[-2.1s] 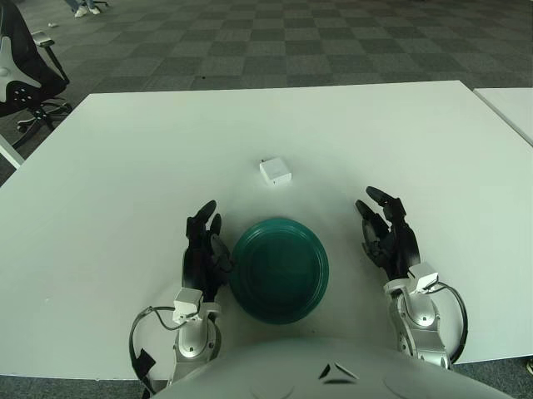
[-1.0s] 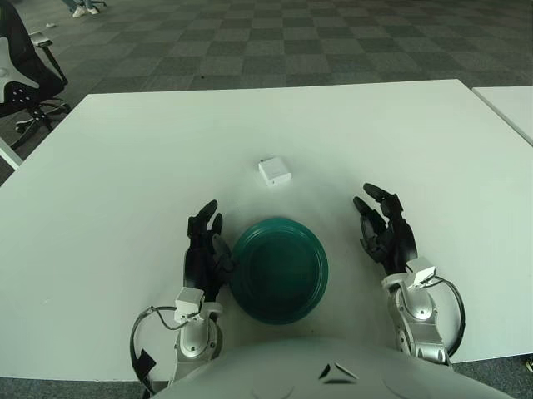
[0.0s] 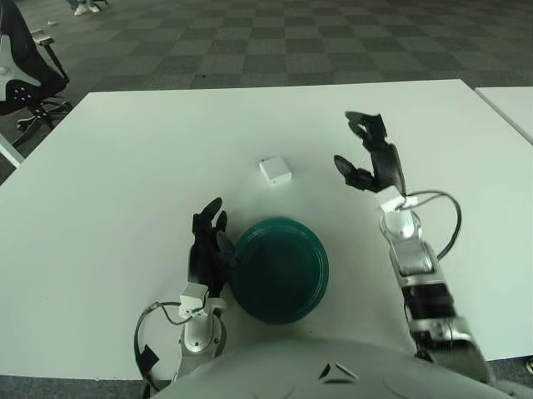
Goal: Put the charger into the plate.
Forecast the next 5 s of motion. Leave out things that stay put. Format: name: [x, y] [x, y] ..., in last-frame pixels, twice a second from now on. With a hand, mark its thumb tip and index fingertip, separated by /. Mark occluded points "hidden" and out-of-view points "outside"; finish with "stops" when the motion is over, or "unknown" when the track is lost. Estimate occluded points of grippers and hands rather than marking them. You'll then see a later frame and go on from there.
right robot hand: [336, 157]/[347, 114] [310, 150]/[317, 100] [294, 157]/[295, 111] [285, 166]/[285, 123] [277, 170]/[276, 130] [269, 174]/[266, 134] [265, 180]/[259, 140] [266, 185]/[259, 147] [270, 190]/[262, 153] [272, 191]/[265, 155] [273, 191]/[267, 156]

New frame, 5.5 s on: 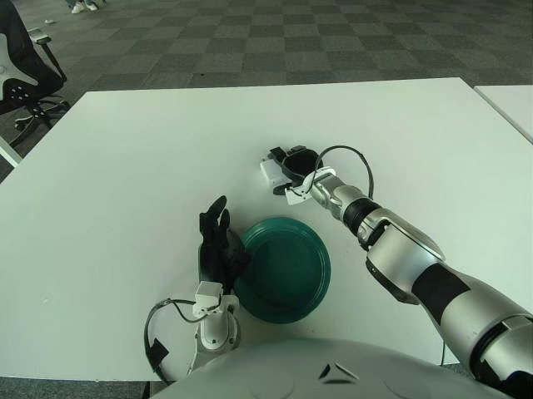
white charger: [276, 171] [275, 175] [276, 175] [279, 175] [281, 142] [276, 171] [280, 208] [294, 232] [293, 248] [290, 265] [283, 272]
left robot hand: [229, 230]/[224, 198] [229, 230]/[225, 198] [230, 230]/[225, 198] [230, 230]/[225, 198] [229, 230]/[224, 198] [227, 232]/[222, 199] [215, 234]/[207, 202] [207, 237]/[201, 204] [205, 238]/[199, 204] [203, 238]/[198, 203] [208, 234]/[202, 200]
right robot hand: [275, 191]/[270, 157] [275, 192]/[268, 160] [277, 193]/[270, 162] [280, 192]/[273, 160] [279, 163]/[272, 127] [277, 194]/[264, 154] [286, 230]/[262, 190] [305, 254]/[274, 215] [306, 268]/[275, 234] [307, 283]/[271, 250] [301, 290]/[260, 260]

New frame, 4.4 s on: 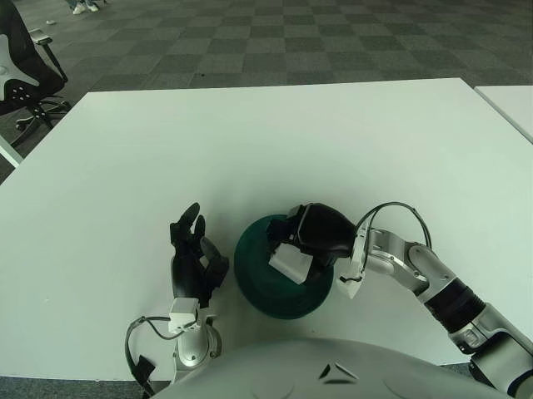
white charger: [291, 263] [283, 274] [281, 265] [278, 263] stops
left robot hand: [202, 239]/[197, 204] [207, 234]/[202, 199] [211, 234]/[206, 200] [212, 236]/[206, 202] [212, 237]/[206, 203] [211, 240]/[204, 205] [207, 245]/[203, 209] [203, 250]/[203, 213] [201, 252]/[202, 215] stops
right robot hand: [308, 281]/[274, 247] [301, 291]/[260, 263] [300, 286]/[262, 252] [302, 284]/[251, 235] [304, 270]/[254, 214] [314, 239]/[273, 181] [341, 213]/[315, 166] [353, 215]/[333, 168] [357, 214]/[338, 167] [360, 211]/[342, 164] [360, 212]/[343, 167]

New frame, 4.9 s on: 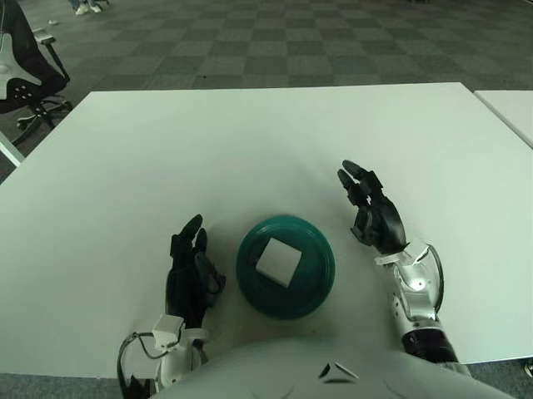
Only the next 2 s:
right robot hand: [362, 209]/[345, 162] [351, 227]/[335, 185] [341, 229]/[331, 190] [341, 226]/[334, 189] [351, 222]/[346, 184]

